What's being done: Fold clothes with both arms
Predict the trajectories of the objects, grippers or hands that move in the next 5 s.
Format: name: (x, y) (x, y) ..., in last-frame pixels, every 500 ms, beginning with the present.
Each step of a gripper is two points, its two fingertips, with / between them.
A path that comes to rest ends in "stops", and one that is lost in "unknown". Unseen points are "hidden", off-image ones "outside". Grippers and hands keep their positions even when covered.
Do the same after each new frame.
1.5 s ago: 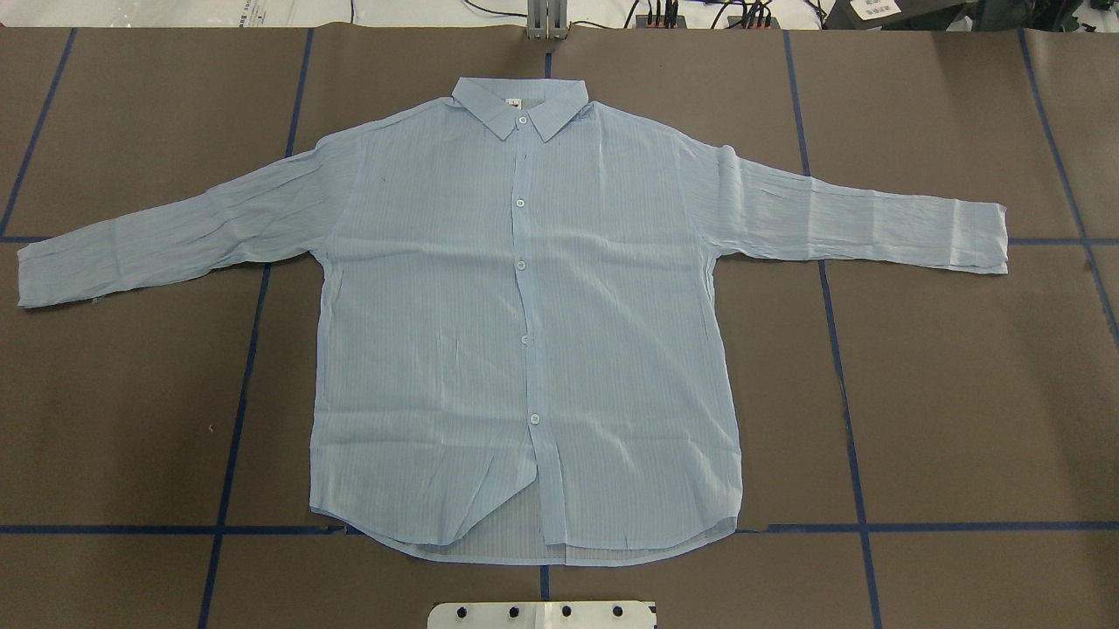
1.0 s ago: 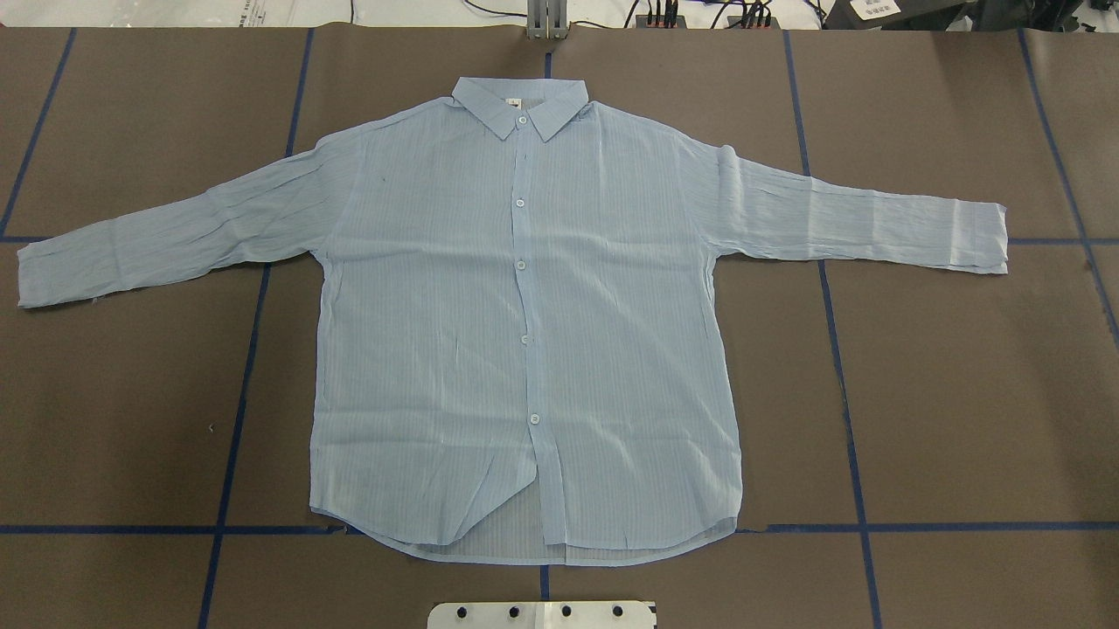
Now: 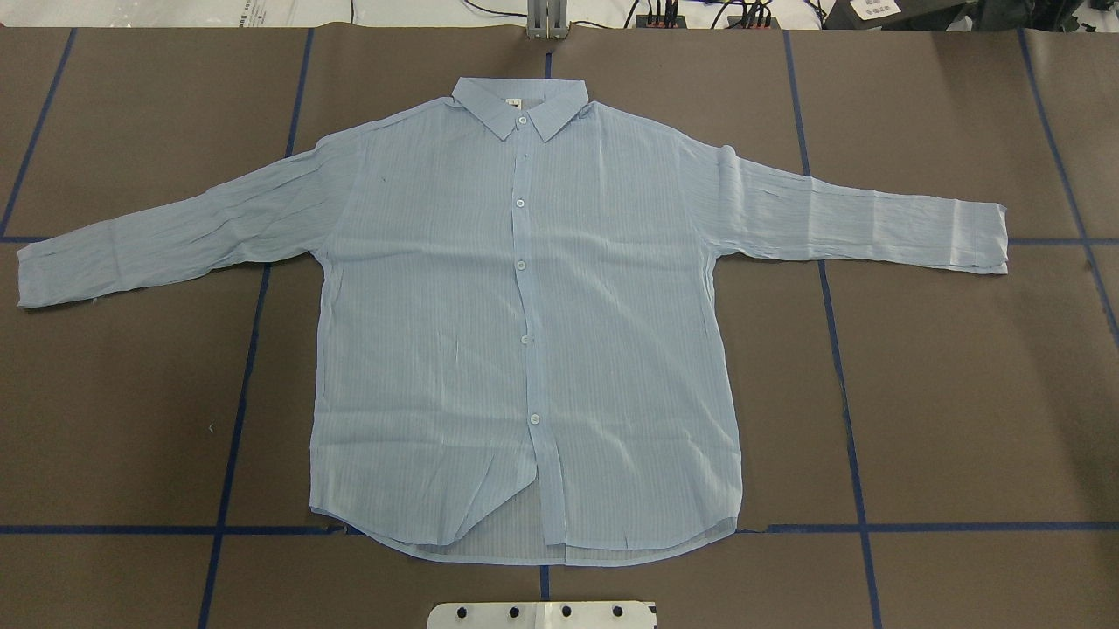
light blue shirt: (519, 306) (519, 306) (519, 306) (519, 306) (519, 306) (519, 306) (519, 306) (519, 306) (518, 306) (503, 309) (492, 311)
robot's right gripper: outside (1080, 227)/outside (994, 224)/(1048, 220) (988, 240)/(1040, 238) (987, 248)/(1028, 246) (978, 257)/(1013, 255) (983, 259)/(1006, 258) (1003, 243)/(1006, 243) (969, 203)/(970, 203) (787, 134)/(789, 134) (594, 79)/(595, 80)

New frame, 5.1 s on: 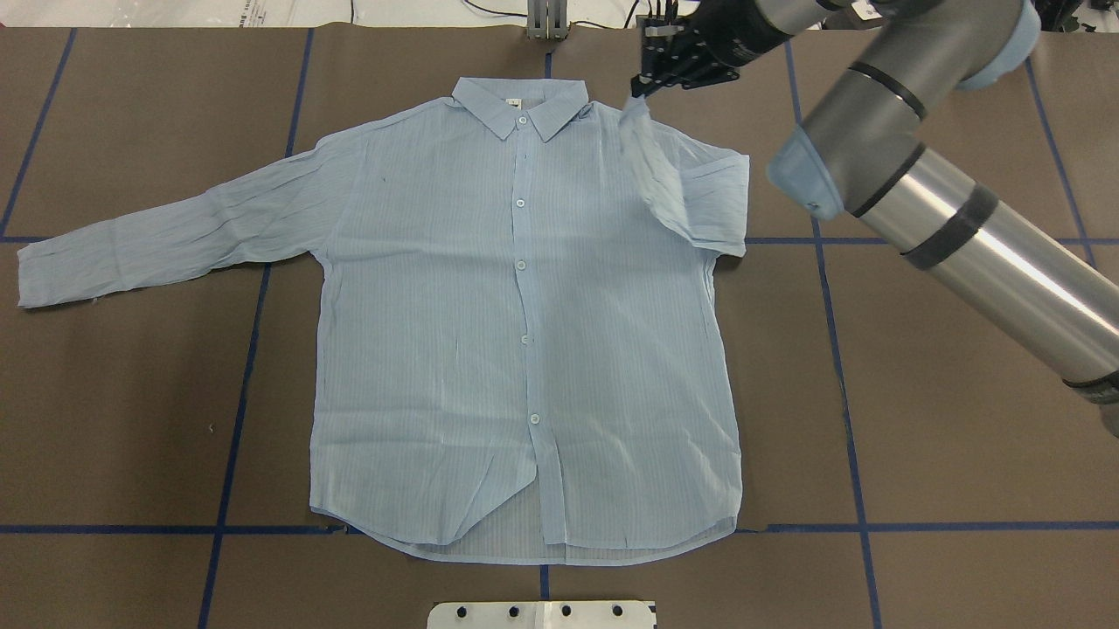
robot's left gripper: outside outside outside outside outside outside outside outside/(25, 270) outside/(42, 281) outside/(42, 283) (5, 292)/(39, 286)
robot's right gripper: (558, 72)/(559, 73) (462, 128)/(464, 128) (429, 194)/(431, 194) (348, 219)/(390, 213) (350, 211)/(420, 209) (459, 184)/(531, 176) (659, 177)/(729, 156) (709, 194)/(777, 173) stops

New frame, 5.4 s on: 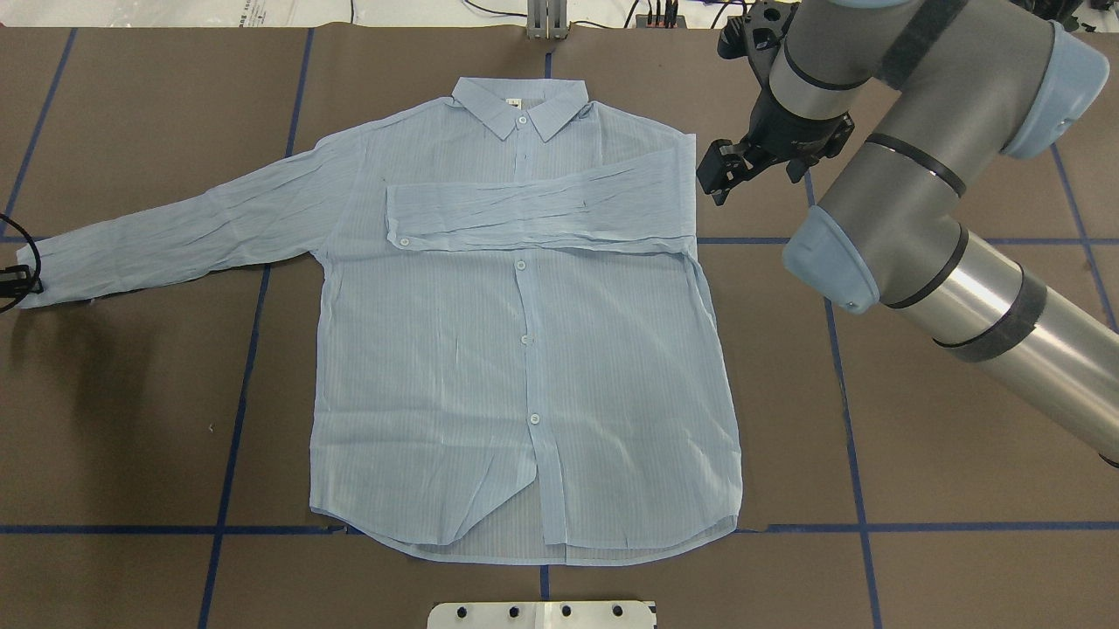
light blue shirt: (484, 314) (483, 316) (486, 316) (494, 314) (507, 314) (518, 321) stops
robot's left gripper: (15, 292)/(37, 288) (28, 287)/(30, 286) (38, 249)/(39, 249) (113, 129)/(115, 129) (228, 41)/(229, 41) (332, 21)/(334, 20) (385, 48)/(387, 47) (461, 97)/(463, 97) (549, 131)/(550, 131) (594, 198)/(626, 180) (528, 213)/(589, 188)
robot's right gripper: (718, 200)/(787, 179) (725, 204)/(794, 183) (768, 222)/(837, 201) (834, 246)/(903, 224) (866, 268)/(931, 245) (887, 286)/(949, 263) (890, 287)/(952, 265) (890, 285)/(952, 263) (891, 283)/(953, 262) (887, 280)/(949, 259) (846, 279)/(909, 266)

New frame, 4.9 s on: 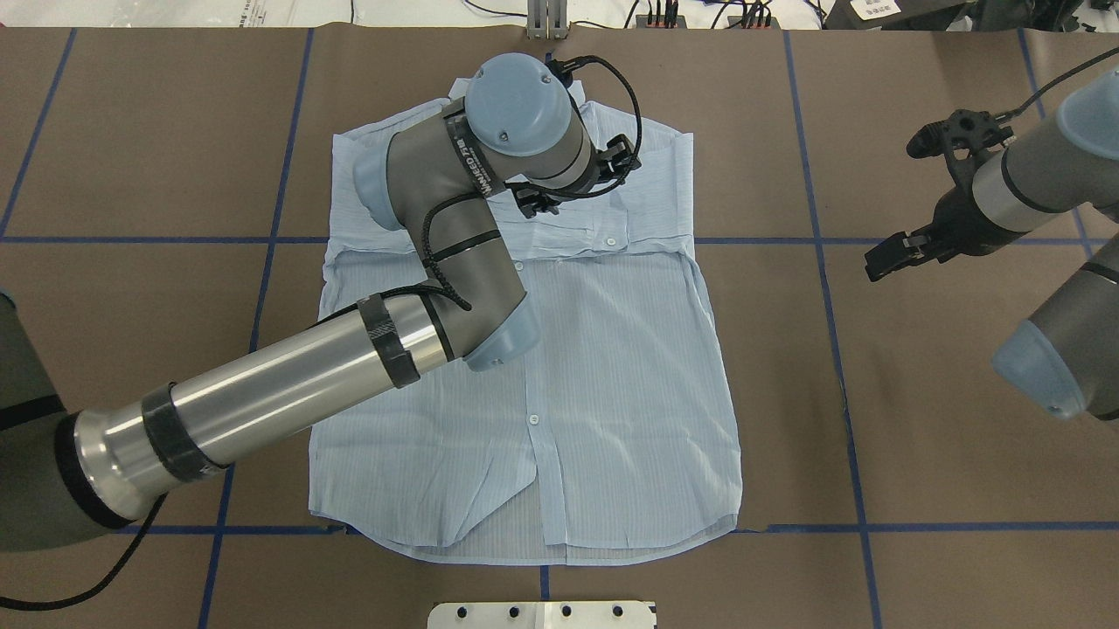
robot's left gripper: (557, 206)/(617, 180) (430, 238)/(497, 224) (324, 272)/(395, 266) (316, 274)/(387, 269) (317, 276)/(388, 271) (318, 275)/(389, 271) (319, 275)/(389, 270) (318, 273)/(389, 269) (284, 310)/(353, 299) (287, 432)/(351, 409) (294, 505)/(355, 481)
robot's right gripper: (869, 277)/(931, 259) (777, 316)/(841, 311) (700, 446)/(767, 444) (684, 511)/(754, 508) (693, 504)/(757, 501) (702, 508)/(755, 506) (712, 511)/(750, 510) (727, 501)/(728, 501) (721, 496)/(722, 496) stops

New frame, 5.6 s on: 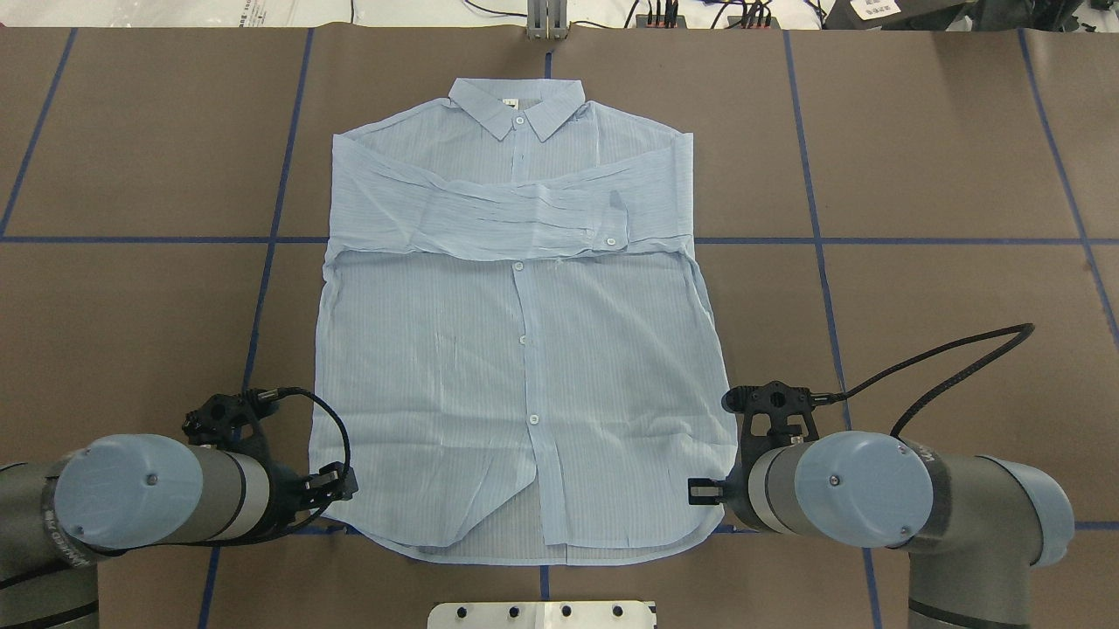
light blue shirt: (523, 327) (523, 327) (523, 327) (523, 327) (523, 327) (523, 327) (522, 326) (520, 324) (517, 322) (516, 317) (516, 305)
robot's left gripper: (295, 511)/(347, 491) (296, 512)/(342, 495) (308, 511)/(341, 498) (308, 510)/(342, 498) (308, 509)/(342, 496) (314, 504)/(333, 497) (327, 493)/(328, 493) (321, 486)/(321, 486) (297, 475)/(298, 475) (292, 461)/(292, 461) (289, 427)/(290, 427)
robot's right gripper: (719, 494)/(720, 494) (720, 493)/(721, 493) (721, 488)/(722, 488) (722, 485)/(723, 485) (723, 484)/(724, 484) (723, 484)/(724, 484) (723, 475)/(725, 475) (724, 455)/(725, 455) (734, 429)/(735, 429) (747, 406)/(748, 406) (751, 382)/(752, 382)

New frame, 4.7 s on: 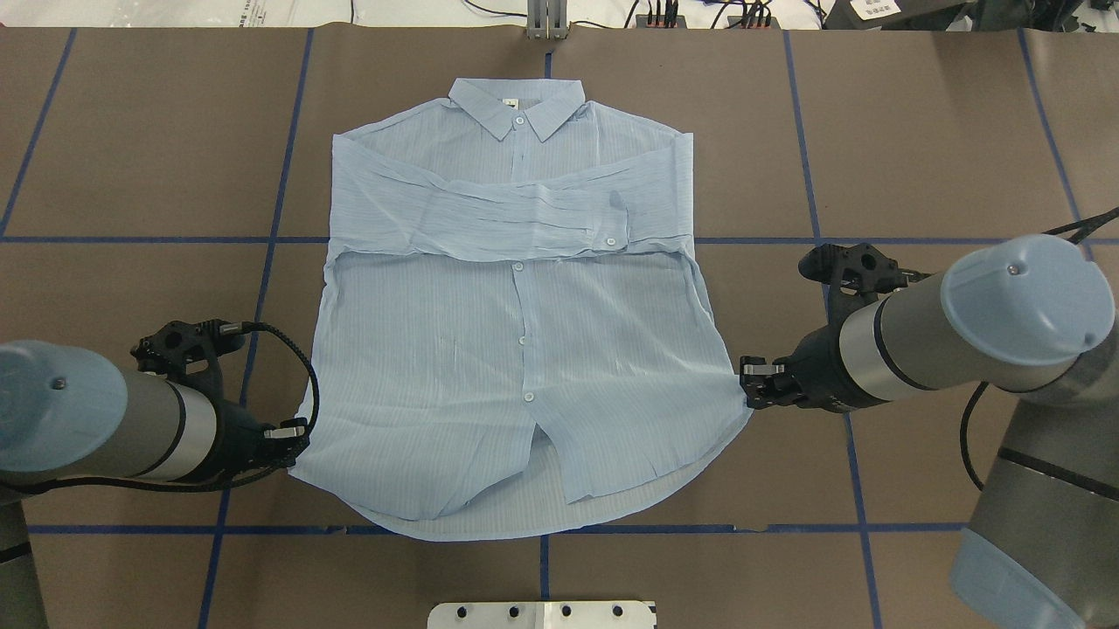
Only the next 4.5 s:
light blue shirt: (516, 314) (515, 292) (514, 260) (511, 234) (509, 216) stops
robot's left gripper: (290, 452)/(290, 452) (290, 399)/(290, 399) (290, 334)/(290, 334) (298, 253)/(299, 253) (288, 168)/(288, 168) (313, 144)/(314, 144) (319, 145)/(319, 145) (320, 145)/(328, 141) (285, 143)/(336, 115) (273, 138)/(327, 108)
robot's right gripper: (752, 396)/(753, 396) (746, 363)/(747, 363) (724, 283)/(725, 283) (708, 198)/(709, 199) (692, 131)/(693, 131) (680, 101)/(680, 102) (679, 114)/(680, 115) (663, 140)/(669, 142) (667, 155)/(711, 165) (664, 217)/(721, 227)

